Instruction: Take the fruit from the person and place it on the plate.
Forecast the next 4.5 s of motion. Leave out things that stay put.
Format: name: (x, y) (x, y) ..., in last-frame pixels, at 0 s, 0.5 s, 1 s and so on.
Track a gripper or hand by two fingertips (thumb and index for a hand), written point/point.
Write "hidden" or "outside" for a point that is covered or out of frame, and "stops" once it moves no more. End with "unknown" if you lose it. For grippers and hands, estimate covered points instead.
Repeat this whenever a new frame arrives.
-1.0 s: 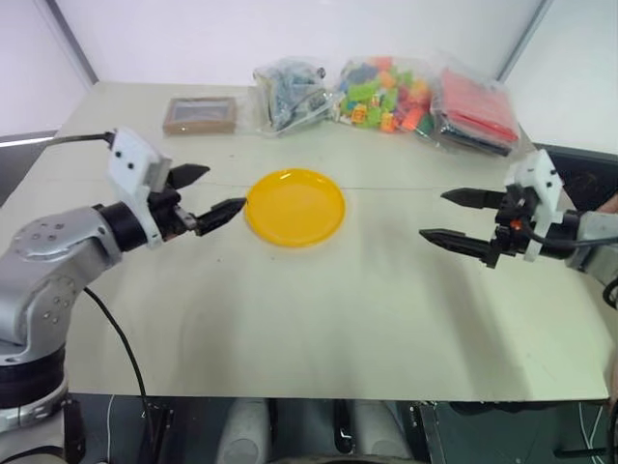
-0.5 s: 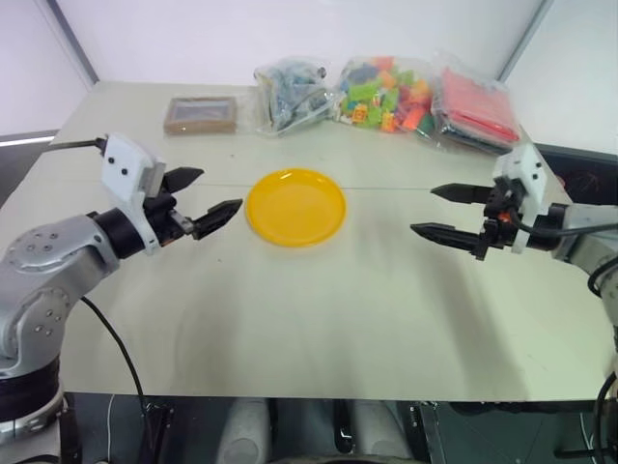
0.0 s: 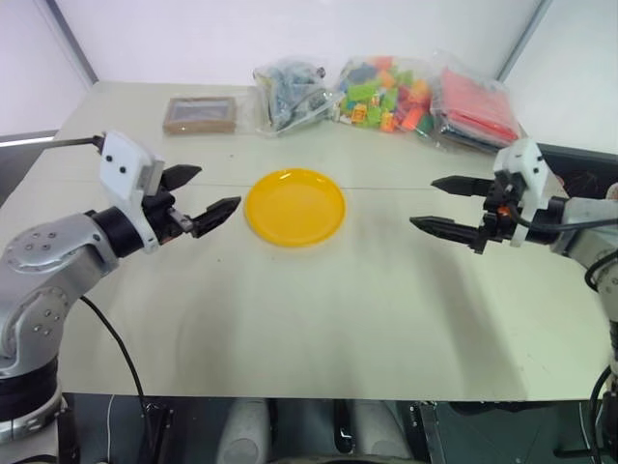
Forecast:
pale yellow fruit: hidden (545, 174) (377, 72) (365, 69) (365, 65) (354, 71) (340, 79) (321, 113) (302, 148) (295, 172)
left gripper: (202, 168)/(241, 198) (201, 165)/(241, 195) (206, 161)/(245, 192) (226, 148)/(265, 184) (233, 152)/(270, 189) (225, 153)/(264, 189) (215, 155)/(255, 189) (207, 167)/(247, 200) (199, 180)/(238, 210) (192, 188)/(232, 217)
right gripper: (409, 219)/(431, 183) (405, 219)/(425, 183) (404, 219)/(424, 184) (380, 116)/(408, 107) (349, 99)/(381, 95) (337, 95)/(371, 91) (323, 99)/(353, 92) (318, 133)/(346, 119) (313, 168)/(338, 146) (338, 209)/(356, 173)
human hand: outside (539, 160)/(521, 157) (367, 58)/(347, 63) (354, 58)/(334, 62) (355, 55)/(332, 60) (363, 52)/(328, 44) (372, 50)/(323, 25) (436, 109)/(402, 94) (501, 168)/(481, 162) (572, 214)/(566, 221)

